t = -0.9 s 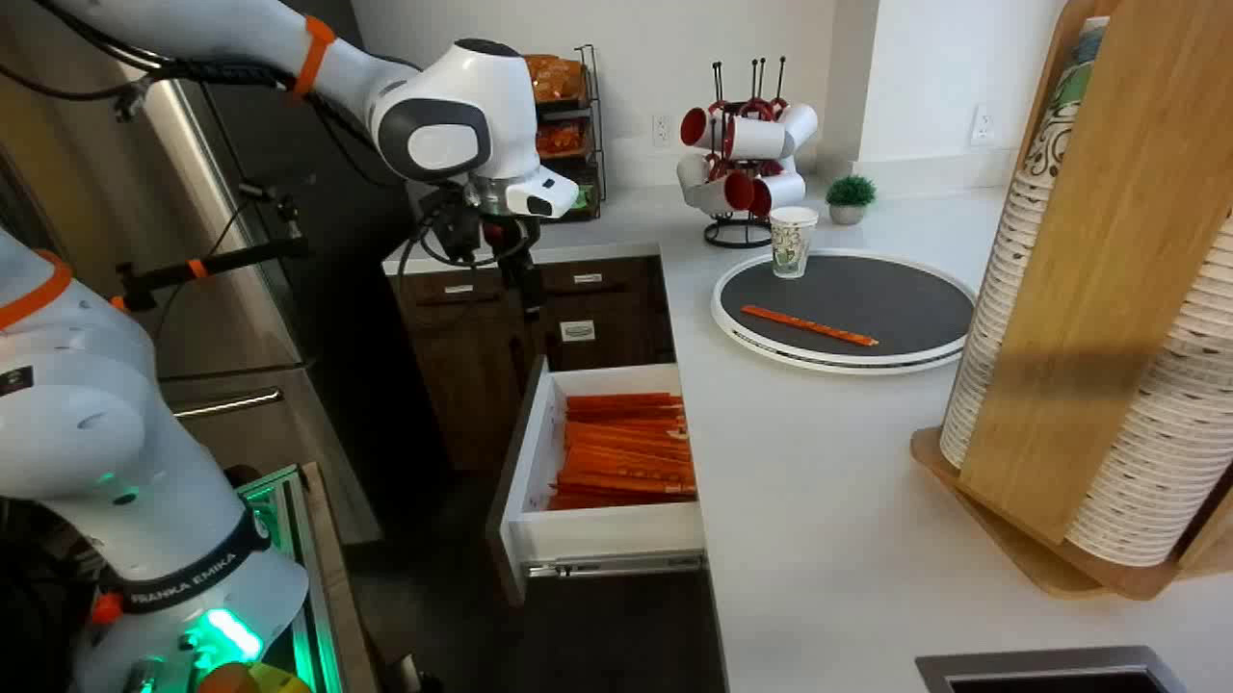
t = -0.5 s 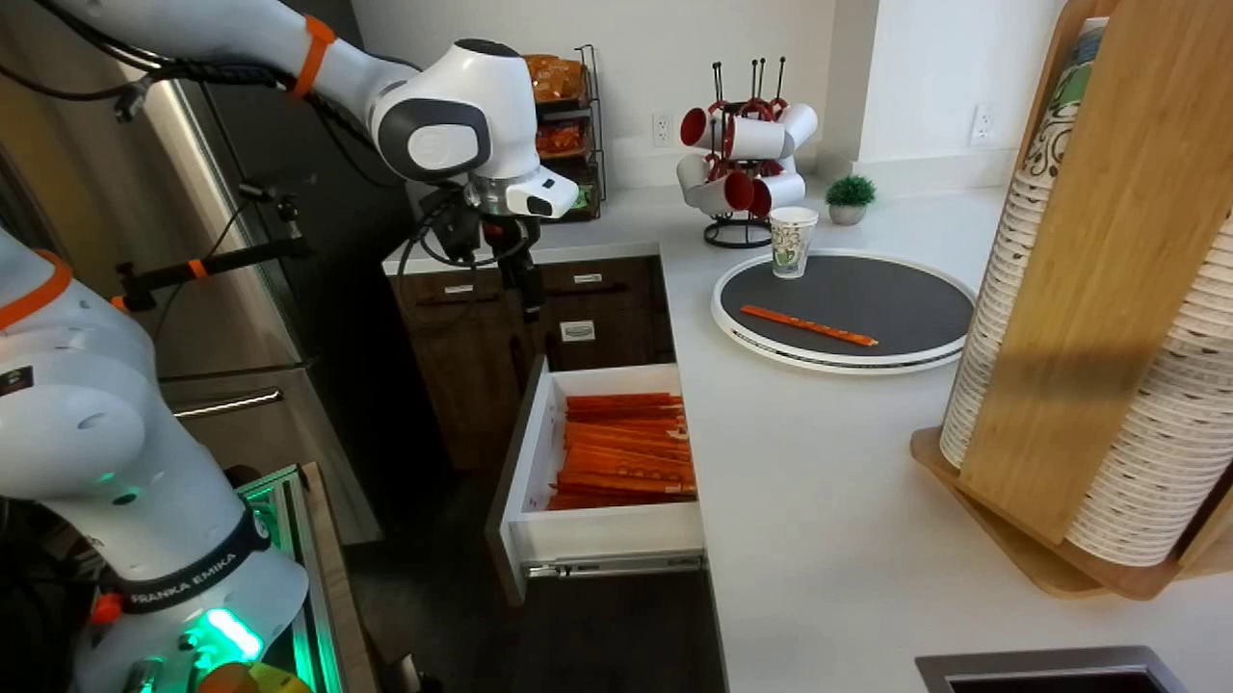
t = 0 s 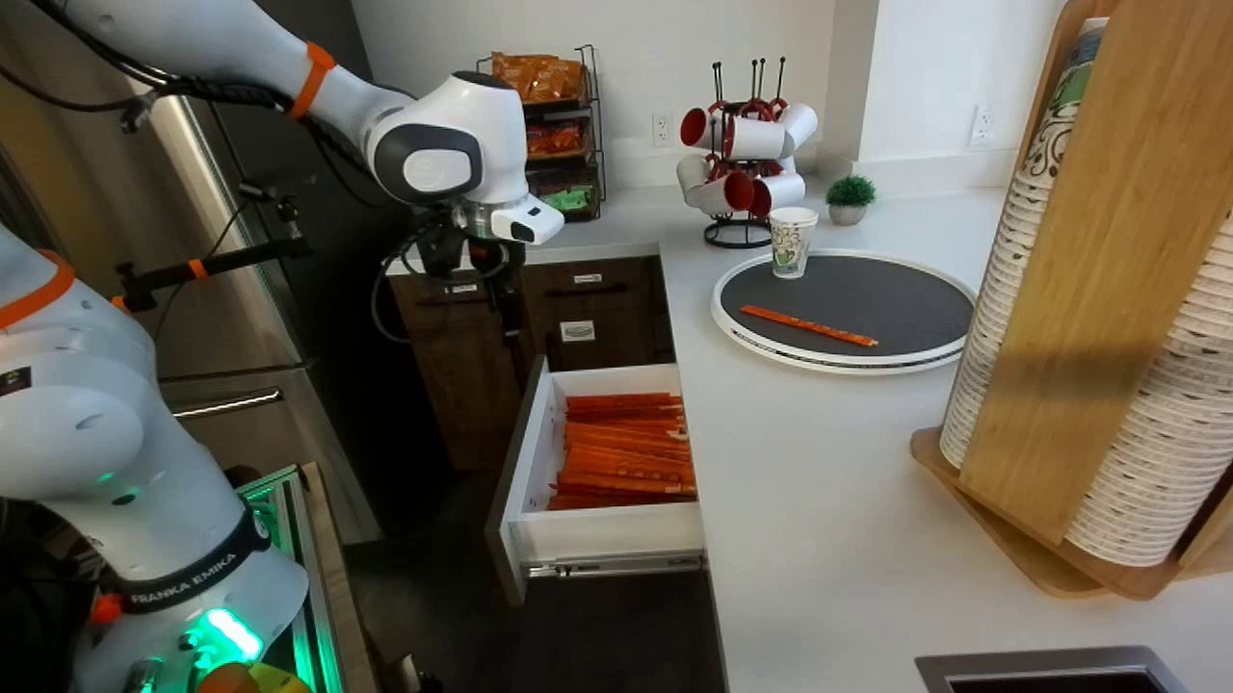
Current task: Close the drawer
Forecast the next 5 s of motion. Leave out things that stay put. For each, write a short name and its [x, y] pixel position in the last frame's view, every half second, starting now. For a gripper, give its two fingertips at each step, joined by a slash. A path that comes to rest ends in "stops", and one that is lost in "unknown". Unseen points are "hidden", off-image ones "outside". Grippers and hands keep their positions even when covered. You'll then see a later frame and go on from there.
white drawer with dark wood front: [605, 468] [605, 468] [605, 468] [607, 468] [612, 468] [618, 468] [657, 466] [673, 466] [709, 464] [747, 462] [770, 462]
gripper: [513, 344]/[499, 313] [484, 399]/[484, 381] [503, 414]/[503, 413] [495, 433]/[495, 433] [513, 435]/[513, 435] [526, 436]/[526, 436] [561, 439]/[561, 439] [575, 442]/[575, 441] [607, 435]/[607, 435] [649, 438]/[649, 438] [669, 456]/[669, 456]

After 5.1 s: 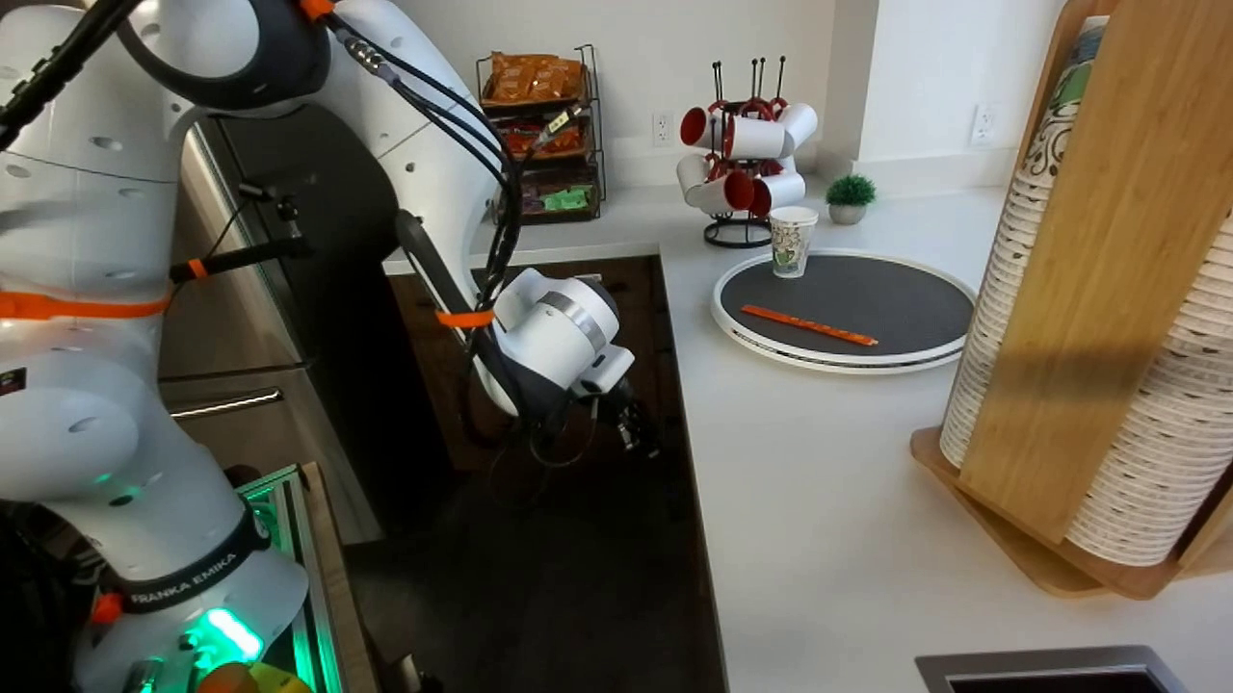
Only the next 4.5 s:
gripper: [666, 459]/[666, 459] [641, 473]/[641, 472] [645, 473]/[645, 472] [659, 470]/[659, 470] [666, 483]/[666, 482] [664, 489]/[664, 488] [590, 513]/[591, 501] [562, 511]/[565, 474] [568, 466]/[571, 428] [575, 384]/[578, 352]

